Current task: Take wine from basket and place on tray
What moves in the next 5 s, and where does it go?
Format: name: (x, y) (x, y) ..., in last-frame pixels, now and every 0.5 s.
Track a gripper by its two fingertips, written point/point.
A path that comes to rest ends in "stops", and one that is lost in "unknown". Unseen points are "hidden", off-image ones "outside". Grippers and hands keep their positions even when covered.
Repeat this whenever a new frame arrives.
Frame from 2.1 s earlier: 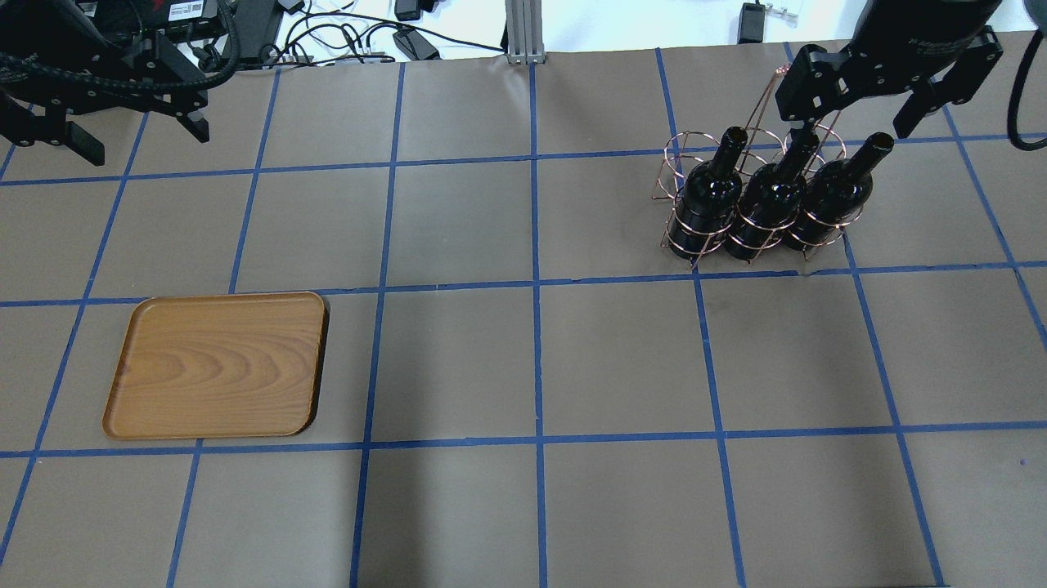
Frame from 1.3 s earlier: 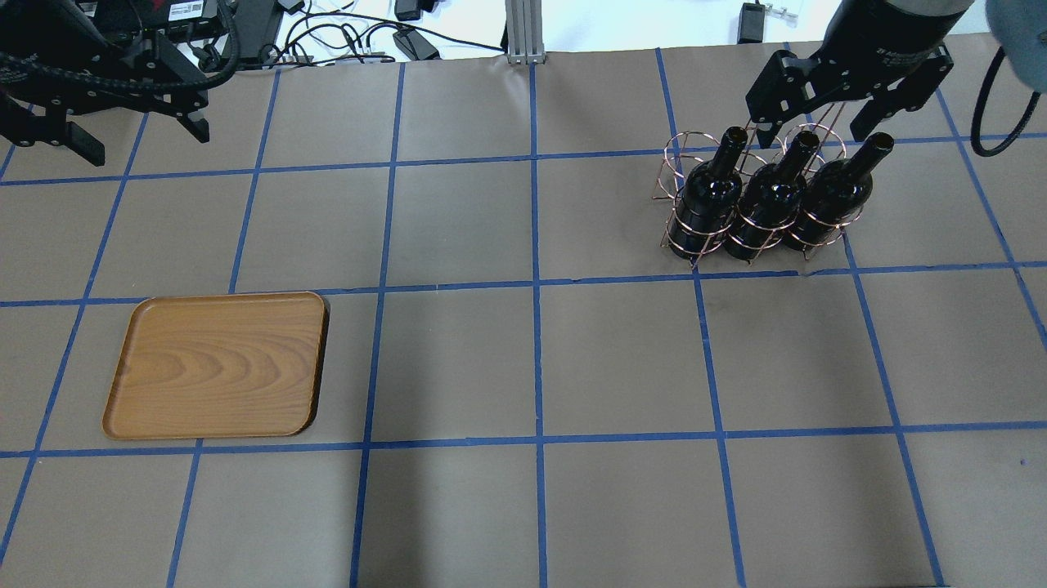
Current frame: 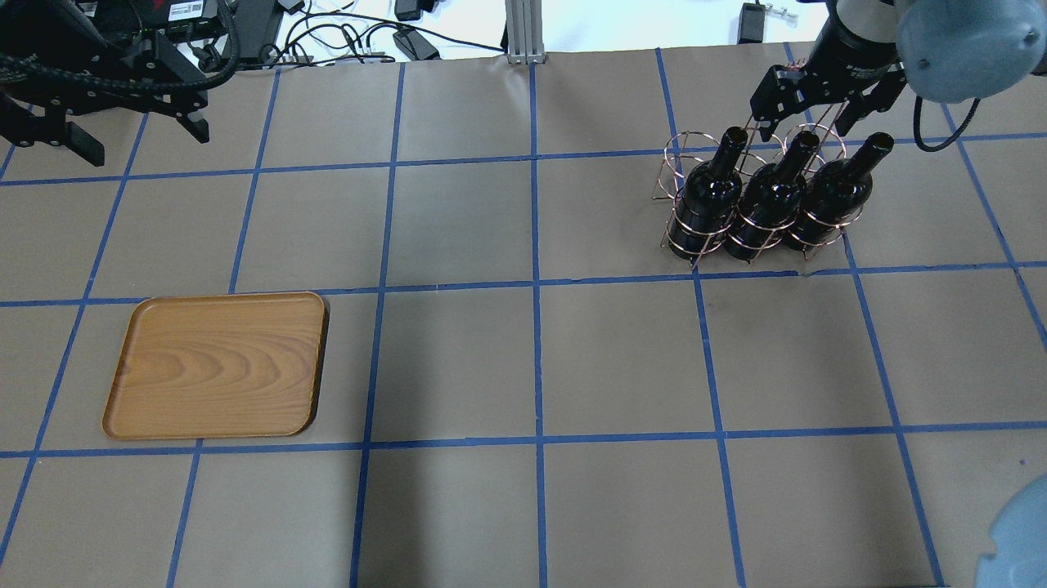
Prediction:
dark wine bottle: (770, 199) (770, 199) (770, 199) (772, 195) (782, 178) (751, 180) (663, 205) (532, 249) (500, 275) (494, 285) (494, 289)
robot's right gripper: (764, 137)/(834, 132) (761, 152)/(824, 148) (777, 164)/(814, 161) (782, 162)/(807, 160) (813, 126)/(841, 124) (847, 119)/(883, 117) (661, 165)/(696, 167) (511, 215)/(540, 218) (474, 250)/(500, 253) (471, 258)/(499, 261) (457, 226)/(524, 234)

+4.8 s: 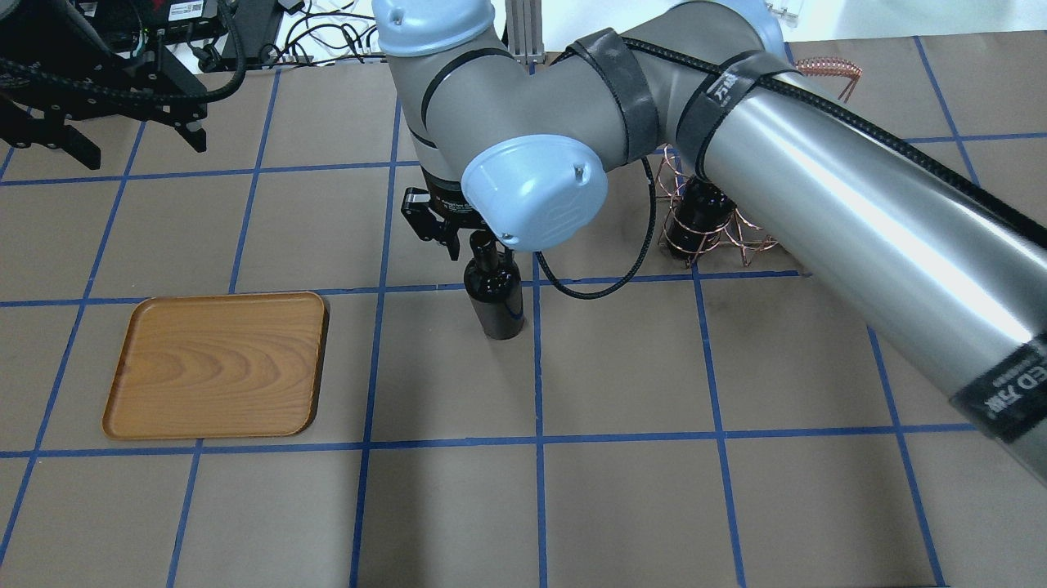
dark wine bottle: (494, 289) (494, 289) (494, 289) (494, 289) (494, 289) (494, 289) (492, 290) (466, 296) (366, 311) (265, 326) (176, 341)
robot's left gripper: (100, 160)/(199, 145) (110, 155)/(207, 141) (218, 146)/(305, 135) (370, 168)/(448, 164) (434, 208)/(502, 205) (455, 247)/(515, 248) (474, 255)/(499, 255) (400, 234)/(426, 235) (211, 248)/(239, 250) (103, 291)/(131, 292) (113, 303)/(140, 302)
robot's right gripper: (461, 250)/(507, 255) (499, 154)/(581, 169) (650, 104)/(744, 112) (720, 108)/(822, 115) (726, 129)/(833, 131) (742, 151)/(852, 150) (760, 195)/(881, 195) (754, 199)/(875, 200) (752, 199)/(873, 200) (754, 200)/(875, 200) (745, 180)/(862, 180)

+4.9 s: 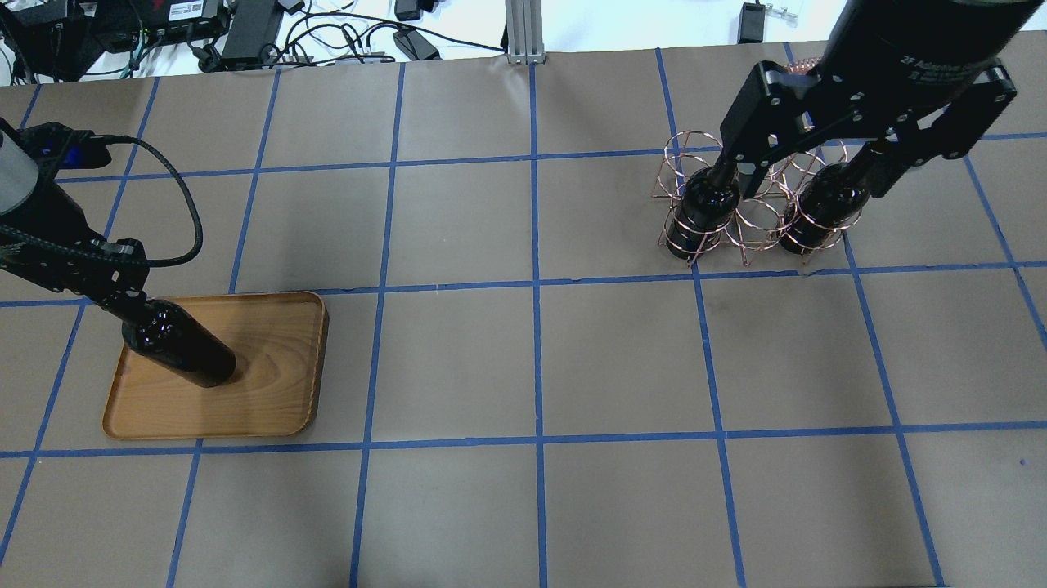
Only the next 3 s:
robot's left gripper: (114, 302)/(140, 301) (115, 305)/(144, 305) (58, 274)/(139, 272) (67, 175)/(160, 154) (188, 125)/(279, 98) (252, 119)/(340, 99) (255, 119)/(343, 101)
robot's right gripper: (747, 187)/(865, 187) (735, 130)/(846, 130) (736, 95)/(842, 98) (748, 87)/(854, 91) (746, 94)/(851, 98) stops

